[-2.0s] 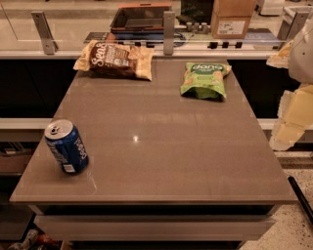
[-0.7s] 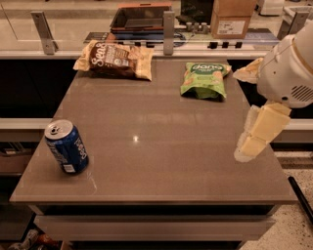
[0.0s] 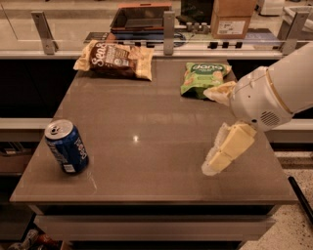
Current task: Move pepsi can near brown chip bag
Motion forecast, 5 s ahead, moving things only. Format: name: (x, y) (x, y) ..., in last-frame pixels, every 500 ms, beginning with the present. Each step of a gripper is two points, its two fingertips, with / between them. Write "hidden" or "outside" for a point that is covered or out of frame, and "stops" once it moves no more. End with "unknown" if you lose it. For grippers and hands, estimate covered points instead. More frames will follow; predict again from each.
robot gripper: (206, 171)/(205, 93) (187, 176)/(187, 97) (178, 179)/(177, 98) (164, 164)/(167, 87) (146, 149)/(153, 77) (125, 154)/(137, 81) (108, 164)/(124, 91) (93, 171)/(113, 96) (76, 178)/(101, 101) (59, 175)/(89, 97) (46, 173)/(79, 98)

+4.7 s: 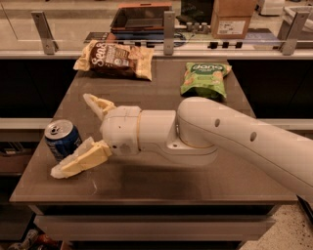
blue pepsi can: (67, 147) (67, 147) (67, 147) (67, 146) (67, 146) (66, 146) (65, 145) (73, 126) (83, 102) (93, 79) (99, 63)
robot gripper: (54, 174)/(85, 96) (43, 172)/(76, 98) (38, 167)/(70, 103) (38, 158)/(61, 112) (38, 149)/(54, 117) (38, 146)/(52, 118) (37, 145)/(51, 117) (45, 123)/(59, 98) (56, 96)/(72, 74) (68, 70)/(83, 51) (76, 56)/(90, 38)

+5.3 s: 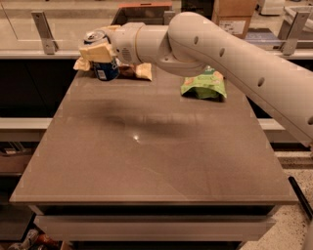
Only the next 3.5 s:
blue pepsi can: (102, 56) (103, 58) (105, 60) (106, 68) (105, 72) (104, 72) (103, 73) (102, 73)
robot gripper: (81, 49)/(94, 31) (84, 52)/(97, 34) (88, 54)/(99, 38) (88, 63)/(100, 47) (89, 66)/(101, 50) (88, 66)/(100, 50) (86, 66)/(99, 51) (84, 67)/(98, 50)

